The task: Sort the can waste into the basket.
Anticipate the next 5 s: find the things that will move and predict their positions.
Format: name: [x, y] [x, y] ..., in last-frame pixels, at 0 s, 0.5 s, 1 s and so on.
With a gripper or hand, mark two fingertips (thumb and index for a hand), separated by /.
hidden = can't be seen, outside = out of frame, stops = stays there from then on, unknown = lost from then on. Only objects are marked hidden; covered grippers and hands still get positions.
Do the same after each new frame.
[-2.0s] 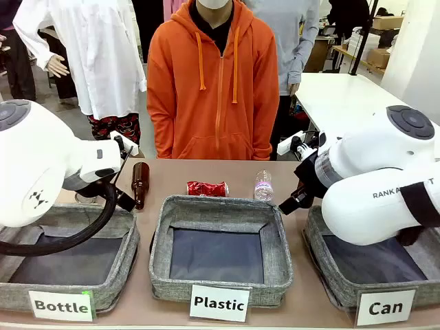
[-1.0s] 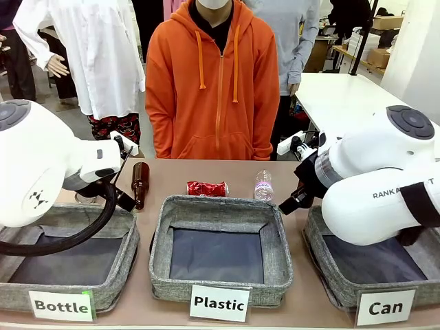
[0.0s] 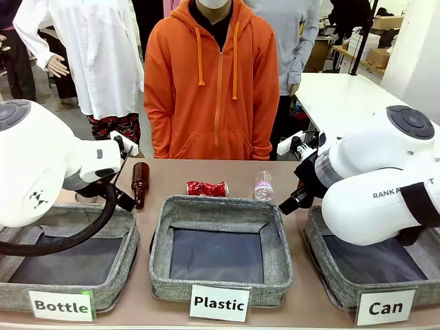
large clear plastic bottle: hidden [340, 181] [340, 181] [340, 181] [340, 181] [340, 181] [340, 169] [340, 155] [299, 187] [258, 218] [217, 250]
hand on the right: outside outside outside outside outside [319, 151]/[329, 151] [314, 152]/[329, 153] [309, 153]/[330, 155] [280, 169]/[297, 173] [252, 185]/[263, 190] [223, 201]/[230, 208]
robot's left gripper: [132, 209]/[108, 193] [141, 194]/[118, 176] [76, 165]/[61, 157] outside outside outside [5, 134]/outside [69, 138]/[35, 137] [72, 149]/[39, 146] [85, 166]/[55, 164] [98, 174]/[70, 175]
robot's right gripper: [304, 193]/[281, 209] [316, 173]/[292, 189] [364, 157]/[345, 153] outside outside outside stops

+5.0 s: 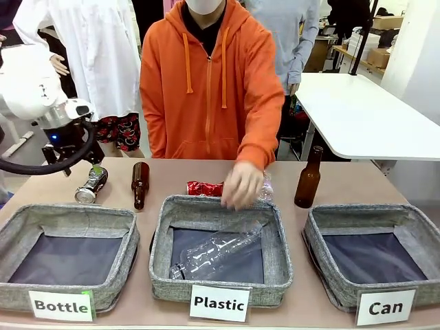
crushed black can: [92, 185] [92, 185] [92, 185] [83, 185] [49, 183] [16, 181] [15, 188] [55, 181] [177, 178] [323, 188] [392, 205]
brown glass bottle: [309, 179] [309, 179] [309, 179] [309, 179] [309, 179] [309, 179] [308, 177] [294, 166] [222, 137] [155, 155] [106, 201]
hand on the left: outside outside outside outside outside outside outside [198, 143]/[194, 148] [205, 140]/[198, 145] [155, 158]/[142, 167] [113, 194]/[95, 209]
hand on the right: [223, 201]/[230, 208] [241, 138]/[245, 140] outside outside outside [257, 149]/[261, 155] [291, 172]/[308, 174] [279, 173]/[292, 184] [225, 132]/[226, 150] [228, 138]/[230, 146] [230, 141]/[231, 146]
robot's left gripper: [98, 174]/[70, 175] [104, 179]/[78, 180] [100, 183]/[92, 183] [99, 185]/[94, 185] [88, 157]/[75, 156] [24, 177]/[23, 170] [2, 205]/[7, 194] [70, 190]/[74, 176] [199, 196]/[201, 178] [359, 214]/[357, 193] [426, 230]/[424, 210]

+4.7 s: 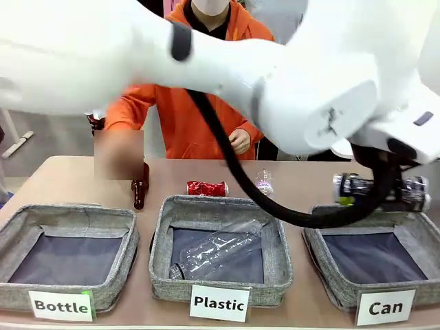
crushed black can: [382, 192] [399, 213] [392, 237] [371, 259] stops
brown glass bottle: [128, 162] [92, 228] [72, 254] [65, 255] [69, 253] [75, 248] stops
brown glass bottle: [140, 184] [140, 184] [140, 184] [140, 184] [140, 184] [140, 184] [140, 184] [140, 184] [140, 184] [127, 187] [105, 191]
hand on the left: [135, 165]/[120, 176] [98, 214]/[79, 231] outside outside outside outside outside [181, 144]/[178, 149] [162, 164]/[150, 169] [137, 181]/[116, 187] [118, 188]/[92, 193]
hand on the right: [230, 140]/[232, 145] [231, 142]/[230, 146] [226, 143]/[224, 147] [217, 144]/[216, 148] [207, 142]/[208, 146] [202, 143]/[205, 146] [202, 142]/[205, 145] [210, 141]/[211, 144] [218, 140]/[218, 144] [220, 141]/[220, 145] [221, 143]/[221, 147]
robot's left gripper: [395, 209]/[394, 189] [430, 238]/[427, 218] [420, 241]/[417, 215] [409, 235]/[402, 196] [344, 189]/[333, 153] [169, 145]/[159, 125] [26, 143]/[23, 160] outside [3, 147]/[6, 180] stops
robot's right gripper: outside outside outside outside outside outside [405, 204]/outside [404, 202]/[439, 169] [403, 202]/[438, 170] [403, 202]/[438, 170] [397, 205]/[422, 172]

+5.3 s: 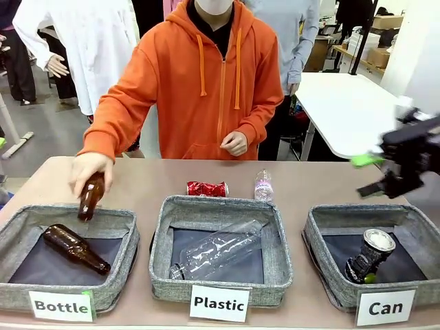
brown glass bottle: [76, 248] [83, 243] [88, 239] [87, 240] [85, 240] [87, 236] stops
brown glass bottle: [91, 193] [72, 225] [57, 252] [54, 255] [52, 258] [55, 254] stops
small plastic bottle with blue cap: [263, 188] [263, 188] [263, 188] [263, 188] [263, 188] [263, 188] [263, 188] [263, 188] [263, 188] [258, 184] [213, 194]
hand on the left: [107, 192]/[77, 197] [90, 216]/[70, 228] [76, 236]/[65, 253] outside outside outside outside outside outside outside outside
hand on the right: [222, 144]/[222, 148] [221, 144]/[222, 148] [219, 144]/[221, 148] [214, 141]/[216, 145] [209, 139]/[211, 143] [205, 138]/[207, 141] [202, 136]/[205, 140] [227, 157]/[235, 162] [252, 179]/[265, 183] [250, 179]/[263, 182] [217, 178]/[217, 190]
robot's left gripper: outside/[1, 178] outside outside outside [27, 190]/[30, 221] [15, 181]/[22, 214] stops
robot's right gripper: [353, 194]/[344, 163] [264, 174]/[231, 158] [243, 173]/[209, 164] [246, 170]/[212, 161] [244, 166]/[212, 163] [238, 165]/[210, 169] [234, 165]/[225, 183] [216, 163]/[218, 184] [214, 162]/[214, 183] [242, 126]/[236, 147] [369, 149]/[363, 154]

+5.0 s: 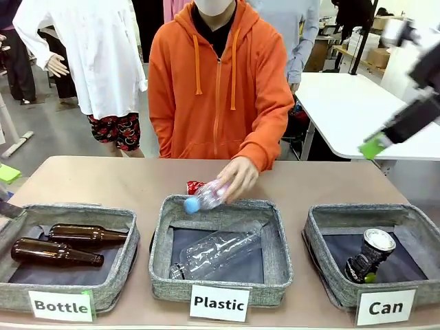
small plastic bottle with blue cap: [213, 194] [211, 201] [210, 208] [208, 216] [207, 223] [205, 230] stops
robot's right gripper: [369, 149]/[363, 154] [421, 178]/[430, 162] [389, 183]/[392, 172] [304, 152]/[283, 163] [282, 149]/[260, 163] [282, 149]/[260, 163] [265, 147]/[249, 168] [230, 148]/[227, 168] [225, 163]/[228, 183] [221, 167]/[223, 186] [219, 170]/[220, 189]

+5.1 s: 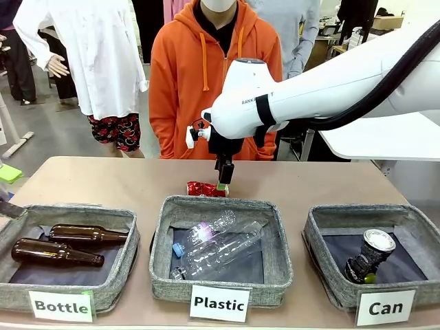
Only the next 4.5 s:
crushed red can: [208, 190] [208, 190] [208, 190] [208, 190] [208, 188] [211, 179] [224, 159] [271, 148] [360, 174] [403, 188]
robot's right gripper: [218, 171]/[219, 189] [213, 175]/[214, 192] [213, 184]/[213, 200] [212, 190]/[212, 199] [212, 192]/[212, 199] [212, 196]/[213, 198] [224, 171]/[224, 171] [276, 163]/[276, 163] [374, 205]/[374, 205] [416, 214]/[417, 219]

